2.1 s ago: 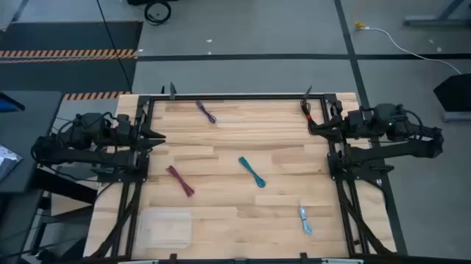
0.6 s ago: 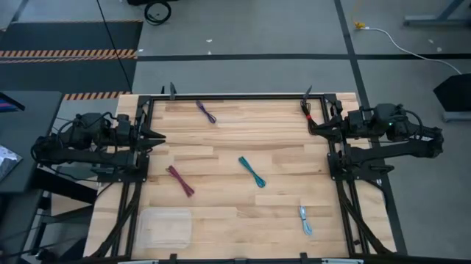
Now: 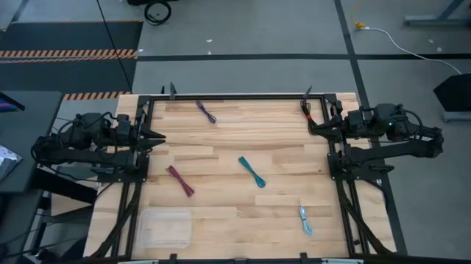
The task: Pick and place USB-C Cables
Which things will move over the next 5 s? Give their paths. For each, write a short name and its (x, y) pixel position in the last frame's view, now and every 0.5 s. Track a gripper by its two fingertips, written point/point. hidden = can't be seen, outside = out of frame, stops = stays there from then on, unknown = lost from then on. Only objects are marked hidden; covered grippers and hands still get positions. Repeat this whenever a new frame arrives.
robot's left gripper: (167, 137)/(166, 141) (167, 137)/(166, 141) (167, 137)/(166, 141) (167, 137)/(166, 141) (167, 137)/(166, 141) (167, 137)/(166, 140) (167, 136)/(166, 139) (177, 142)/(176, 145) (184, 127)/(186, 134) (187, 121)/(193, 131) (189, 124)/(194, 133)
robot's right gripper: (311, 131)/(310, 129) (311, 131)/(310, 129) (311, 131)/(310, 129) (311, 131)/(310, 129) (311, 131)/(310, 129) (314, 127)/(313, 125) (337, 100)/(336, 98) (266, 152)/(266, 149) (258, 158)/(260, 150) (252, 164)/(255, 156) (253, 167)/(256, 158)

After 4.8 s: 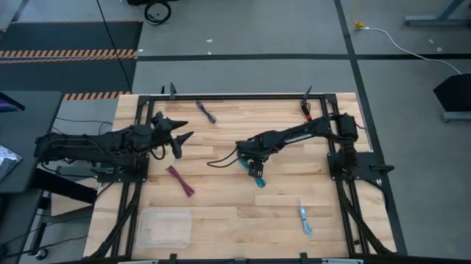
teal bundled cable: (252, 172) (252, 172) (252, 172) (252, 172) (251, 172) (238, 174) (202, 190) (177, 212) (168, 218) (166, 222) (166, 227)
robot's left gripper: (188, 122)/(194, 131) (191, 128)/(195, 138) (191, 126)/(195, 136) (190, 127)/(195, 137) (190, 128)/(194, 138) (189, 128)/(194, 138) (180, 123)/(184, 134) (170, 137)/(168, 150) (169, 142)/(165, 154) stops
robot's right gripper: (254, 165)/(257, 156) (251, 168)/(254, 159) (246, 173)/(249, 163) (249, 171)/(253, 161) (248, 175)/(251, 166) (241, 172)/(241, 171) (198, 192)/(198, 191) (179, 209)/(179, 208) (167, 219)/(166, 218) (170, 221)/(169, 217) (169, 211)/(168, 203)

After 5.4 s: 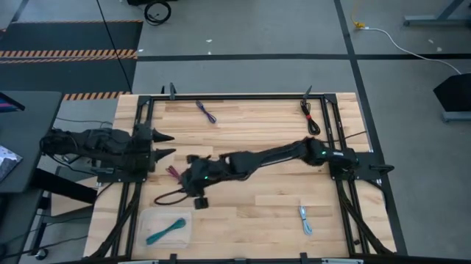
maroon bundled cable: (180, 181) (180, 181) (180, 181) (180, 181) (180, 181) (179, 179) (176, 176) (174, 173) hidden hidden hidden
robot's left gripper: (175, 139)/(177, 150) (179, 150)/(183, 159) (170, 180)/(171, 189) (175, 175)/(174, 183) (175, 170)/(170, 179) (181, 169)/(175, 179) (182, 174)/(178, 182) (173, 176)/(172, 177) (168, 208)/(168, 209) (165, 217)/(165, 221) (168, 206)/(168, 218)
robot's right gripper: (180, 192)/(179, 184) (251, 182)/(251, 173) (260, 183)/(260, 174) (263, 191)/(263, 182) (267, 199)/(267, 190) (276, 210)/(276, 201) (273, 204)/(273, 195) (272, 202)/(271, 193) (269, 196)/(268, 187) (270, 192)/(270, 183) (272, 183)/(274, 175)

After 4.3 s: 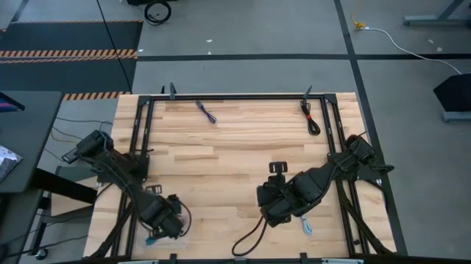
robot's left gripper: (155, 215)/(155, 216) (165, 208)/(165, 220) (179, 209)/(178, 220) (176, 207)/(175, 218) (179, 215)/(177, 226) (182, 211)/(181, 220) (174, 218)/(173, 221) (170, 217)/(169, 224) (184, 206)/(182, 215) (191, 216)/(190, 224) (215, 217)/(214, 228)
robot's right gripper: (269, 194)/(268, 185) (271, 185)/(272, 176) (272, 185)/(274, 176) (276, 187)/(277, 178) (277, 188)/(278, 180) (277, 188)/(278, 179) (278, 189)/(279, 181) (283, 196)/(285, 188) (304, 199)/(309, 191) (298, 220)/(305, 211) (304, 222)/(313, 210)

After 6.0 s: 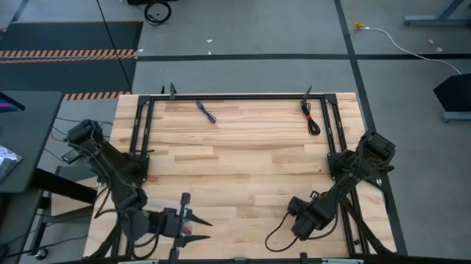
light blue bundled cable: hidden (255, 219) (215, 213) (204, 208) (200, 203) (201, 198) (198, 199) (192, 200) hidden (172, 222) (172, 222)
robot's left gripper: (211, 226)/(209, 238) (196, 212)/(195, 223) (188, 191)/(190, 199) (185, 181)/(188, 188) (194, 197)/(195, 206) (199, 193)/(201, 204) (205, 185)/(209, 200) (205, 194)/(205, 197) (177, 209)/(177, 212) (168, 204)/(169, 214) (176, 190)/(178, 200)
robot's right gripper: (304, 217)/(305, 215) (250, 223)/(250, 222) (212, 211)/(212, 209) (199, 220)/(199, 218) (198, 205)/(198, 202) (200, 200)/(199, 197) (200, 201)/(200, 199) (204, 199)/(203, 192) (244, 164)/(245, 157) (276, 145)/(278, 139) (289, 128)/(292, 122)

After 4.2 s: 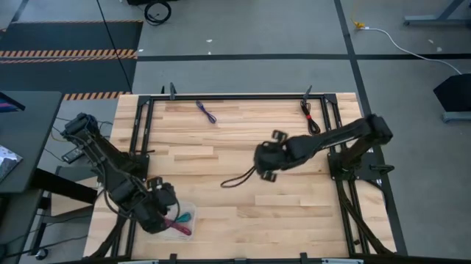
black cable with red tie: (310, 118) (310, 118) (310, 118) (310, 118) (310, 118) (310, 118) (310, 118) (310, 118) (310, 120) (293, 124) (273, 134)
robot's left gripper: (169, 207)/(169, 211) (173, 198)/(174, 210) (184, 186)/(185, 195) (189, 194)/(191, 203) (192, 194)/(193, 203) (197, 193)/(197, 202) stops
robot's right gripper: (263, 158)/(265, 151) (283, 137)/(286, 131) (295, 131)/(299, 126) (308, 125)/(313, 121) (305, 120)/(311, 118) (308, 125)/(313, 123) (309, 128)/(313, 125) (309, 128)/(313, 126) (311, 128)/(311, 128) (301, 131)/(301, 131) (271, 132)/(271, 132)

